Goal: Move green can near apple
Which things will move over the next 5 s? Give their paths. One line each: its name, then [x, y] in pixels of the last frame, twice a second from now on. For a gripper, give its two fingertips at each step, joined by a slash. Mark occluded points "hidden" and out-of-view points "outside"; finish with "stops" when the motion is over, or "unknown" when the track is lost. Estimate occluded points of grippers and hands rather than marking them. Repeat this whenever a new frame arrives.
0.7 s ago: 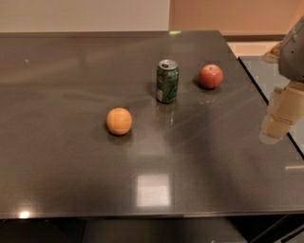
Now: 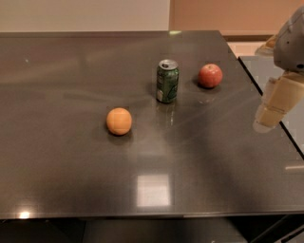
green soda can: [167, 81] [167, 81] [167, 81] [167, 81] [167, 81] [167, 81] [167, 81] [167, 81] [167, 82] [170, 81] [177, 77]
robot gripper: [261, 128]/[258, 52] [238, 115]/[238, 47] [216, 101]/[219, 41] [195, 91]/[201, 38] [182, 90]/[189, 42] [173, 91]/[180, 46] [168, 94]/[175, 50] [164, 95]/[170, 55] [163, 90]/[167, 64] [166, 83]/[169, 68] [173, 78]/[176, 63]

